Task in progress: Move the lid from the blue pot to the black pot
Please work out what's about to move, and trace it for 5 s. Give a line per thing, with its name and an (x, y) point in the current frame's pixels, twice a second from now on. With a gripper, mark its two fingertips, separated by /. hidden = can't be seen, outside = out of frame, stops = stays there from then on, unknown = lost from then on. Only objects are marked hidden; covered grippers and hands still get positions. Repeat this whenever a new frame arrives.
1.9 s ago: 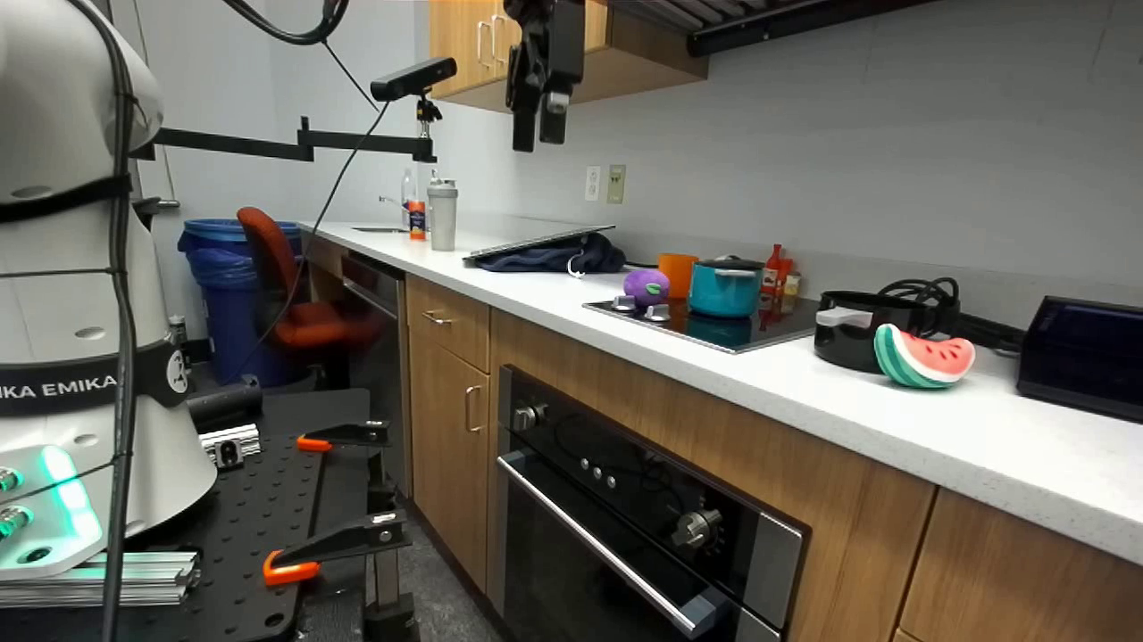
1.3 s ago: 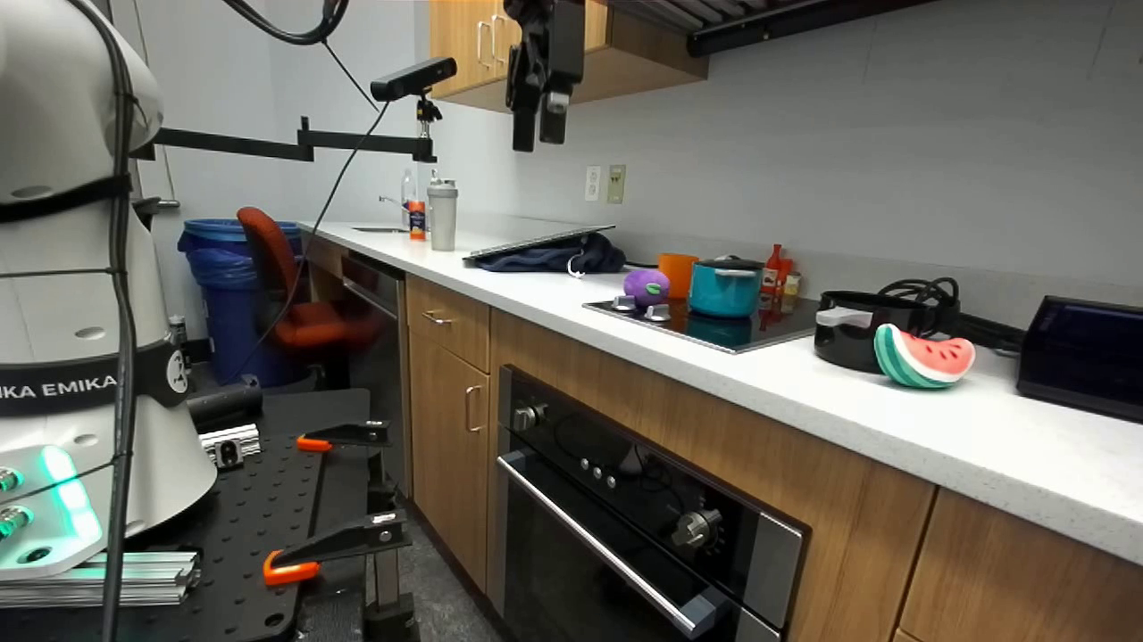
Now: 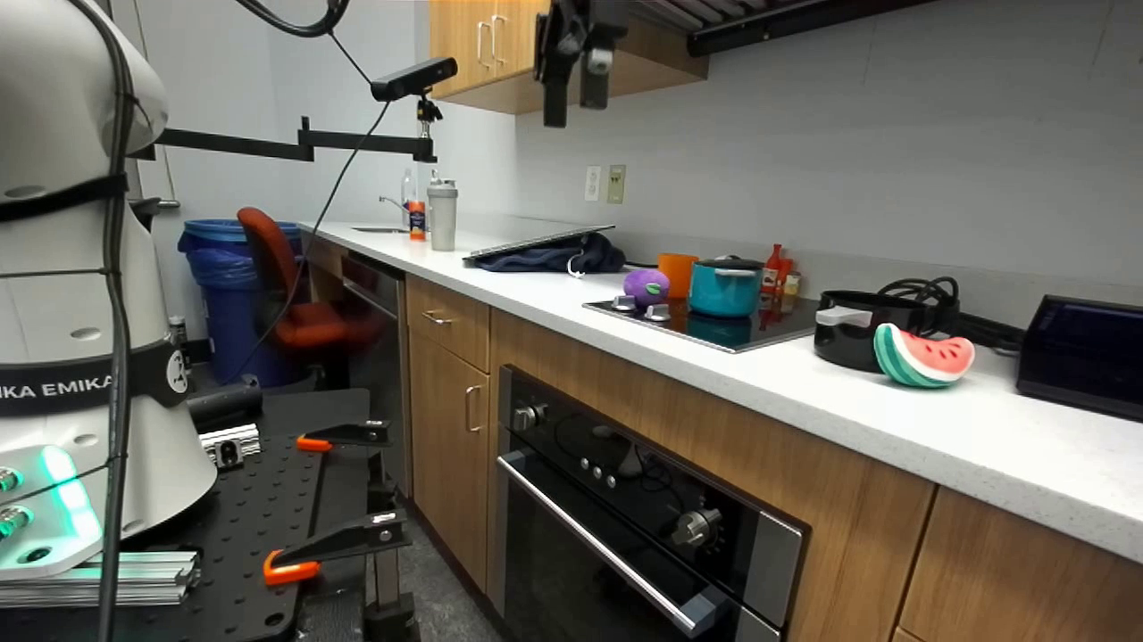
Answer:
gripper: (593, 109)/(557, 128) (688, 65)/(628, 95) (692, 67)/(631, 97) (689, 72)/(629, 101) (673, 115)/(615, 135) (667, 169)/(613, 176) (679, 196)/(627, 199) (687, 197)/(635, 200) (685, 204)/(633, 206) (678, 226)/(626, 228) (702, 213)/(650, 219)

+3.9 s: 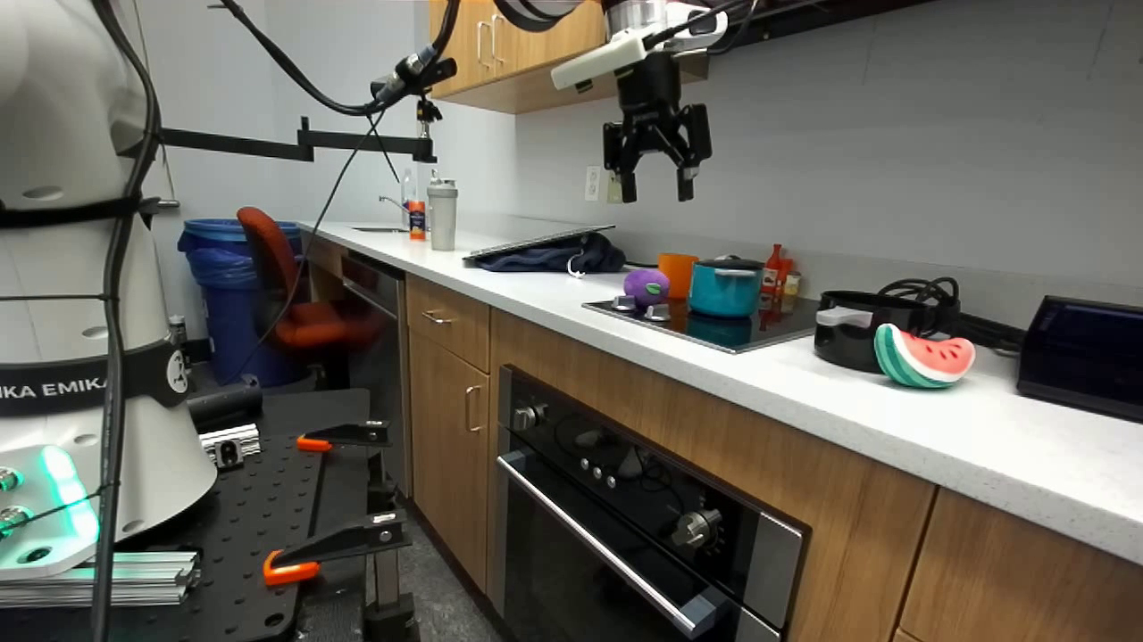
gripper: (686, 199)/(634, 202) (679, 222)/(626, 224) (693, 219)/(641, 224) (717, 209)/(665, 214) (721, 226)/(672, 230) (737, 231)/(689, 237) (746, 243)/(700, 249) (754, 247)/(708, 252) (748, 255)/(714, 258) (743, 256)/(735, 256) (752, 256)/(746, 256)

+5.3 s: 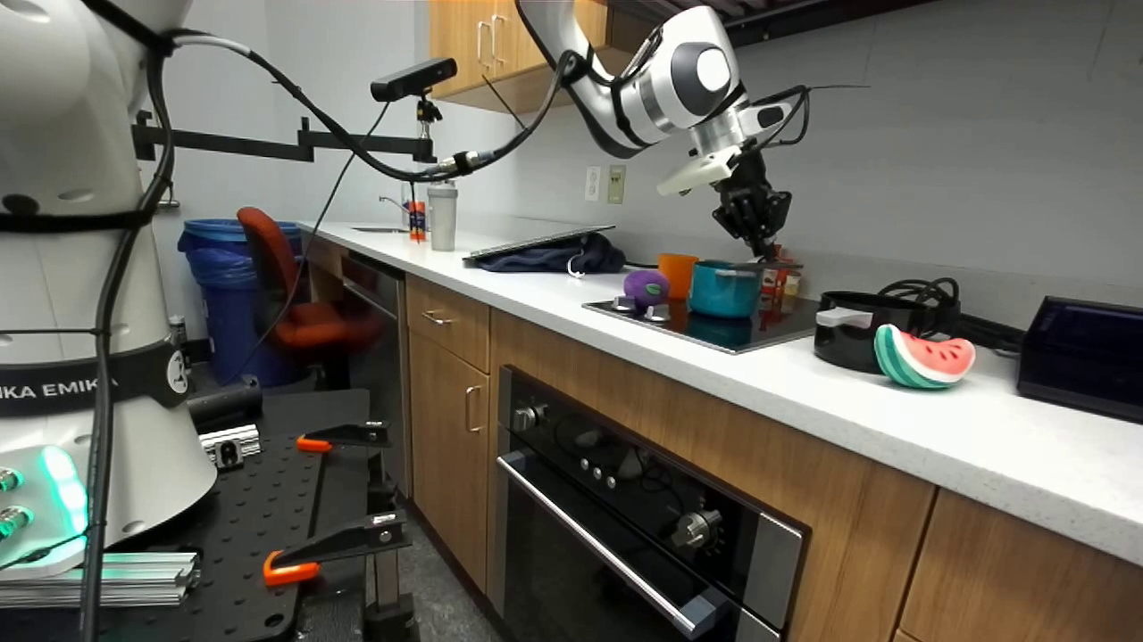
gray pot lid: (766, 264) (813, 266) (859, 268) (873, 281) (868, 294) stops
gripper: (771, 256)/(764, 257) (820, 259)/(813, 259) (866, 258)/(859, 257) (886, 274)/(880, 273) (880, 287)/(863, 284) (881, 284)/(846, 277) (867, 268)/(831, 261) (821, 230)/(782, 228) (743, 221)/(707, 221) (695, 195)/(659, 199) (623, 152)/(600, 164)

